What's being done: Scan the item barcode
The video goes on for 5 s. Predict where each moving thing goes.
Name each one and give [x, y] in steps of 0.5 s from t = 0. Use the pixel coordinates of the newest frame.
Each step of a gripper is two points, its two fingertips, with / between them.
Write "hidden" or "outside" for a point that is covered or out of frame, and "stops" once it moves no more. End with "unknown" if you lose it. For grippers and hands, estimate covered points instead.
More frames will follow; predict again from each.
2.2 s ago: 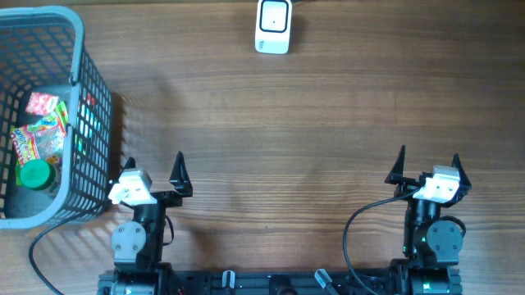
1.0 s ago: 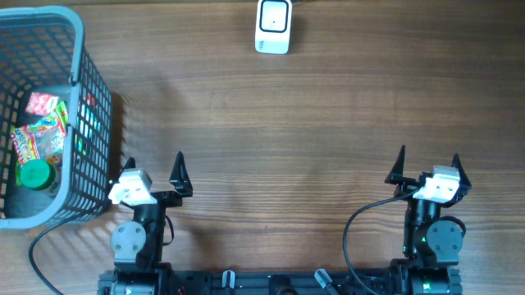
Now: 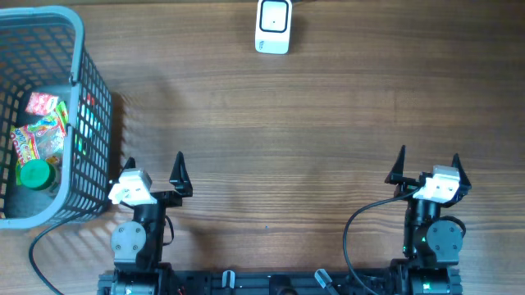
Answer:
robot's left gripper: [136, 158]/[177, 154] [136, 158]/[177, 154] [136, 158]/[177, 154] [134, 153]/[180, 153] [128, 105]/[176, 103] [141, 95]/[187, 92] [68, 66]/[116, 41] [11, 131]/[33, 84] outside/[12, 123] [35, 195]/[36, 150] [42, 196]/[40, 156]

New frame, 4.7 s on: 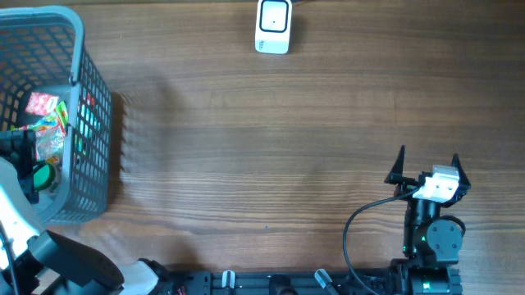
green-lidded jar: [41, 177] [41, 177] [40, 169] [38, 153] [38, 96] [124, 66] [218, 107] [236, 125] [242, 138] stops
robot's left gripper: [30, 194]/[29, 149] [47, 198]/[46, 158] [50, 191]/[50, 171] [40, 165]/[38, 143] [31, 110]/[28, 82] [128, 69]/[137, 44] [218, 110]/[237, 94] [228, 131]/[245, 117] [234, 146]/[251, 132] [229, 140]/[260, 117] [141, 66]/[180, 25]

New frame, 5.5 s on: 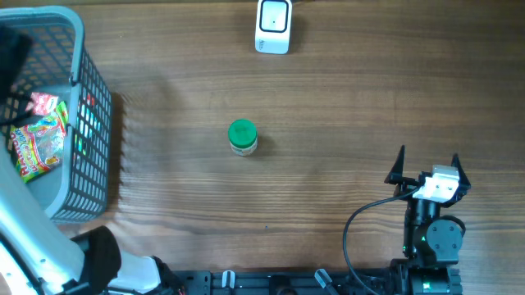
Haribo candy bag: [40, 143] [40, 143] [40, 143] [46, 143] [47, 120] [101, 48] [295, 107] [293, 128] [292, 137] stops
red stick sachet: [72, 120] [72, 120] [72, 120] [62, 115] stops
robot's left gripper: outside/[8, 44] outside [37, 159]/[28, 119] [54, 157]/[53, 151] [11, 124]/[11, 124] [148, 28]/[149, 26] [290, 119]/[294, 117] [275, 121]/[314, 112] [64, 58]/[104, 12] outside/[7, 84] [60, 146]/[72, 107]

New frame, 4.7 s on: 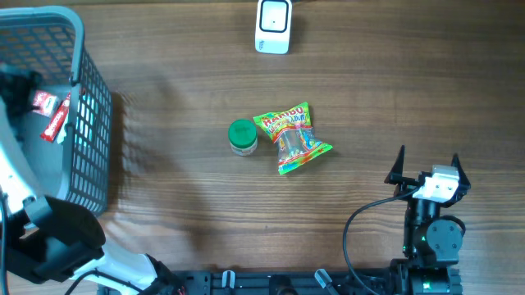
light teal packet: [77, 120] [75, 122] [73, 129] [71, 139] [71, 141] [71, 141] [66, 142] [64, 140] [54, 67] [113, 51] [207, 100]
robot's left gripper: [17, 136]/[33, 92] [74, 153]/[86, 117] [86, 133]/[86, 133] [2, 96]/[2, 96] outside/[5, 96] [20, 125]/[62, 104] [58, 154]/[96, 141] [77, 151]/[83, 149] outside [187, 70]/[189, 70] [221, 129]/[222, 128]

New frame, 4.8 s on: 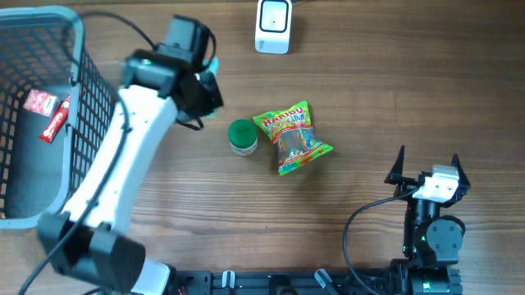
green-lidded jar: [243, 137] [248, 140] [249, 147] [247, 144] [251, 147] [246, 147] [252, 148] [246, 147] [251, 147] stops
light teal packet: [205, 87] [211, 127] [205, 108] [212, 141] [206, 148] stops
robot's left gripper: [207, 110]/[208, 109] [222, 135]/[223, 134] [215, 131]/[217, 130] [207, 150]/[224, 143] [135, 50]/[188, 35] outside outside/[17, 73] [24, 121]/[43, 87] [37, 117]/[58, 86] [50, 114]/[60, 100] [15, 99]/[26, 85]

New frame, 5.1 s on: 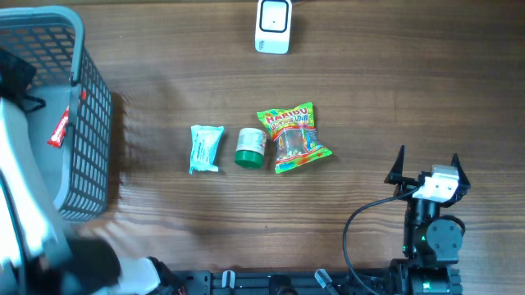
small pink packet: hidden [154, 35] hidden hidden [230, 115] stops
robot's left gripper: [1, 88]/[13, 72] [161, 64]/[178, 56] [220, 102]/[235, 98] [221, 121]/[243, 115] [206, 112]/[244, 101] [151, 67]/[200, 48] outside/[5, 73] [43, 160]/[35, 118] [67, 148]/[50, 114] [72, 147]/[60, 126] [68, 146]/[68, 146]

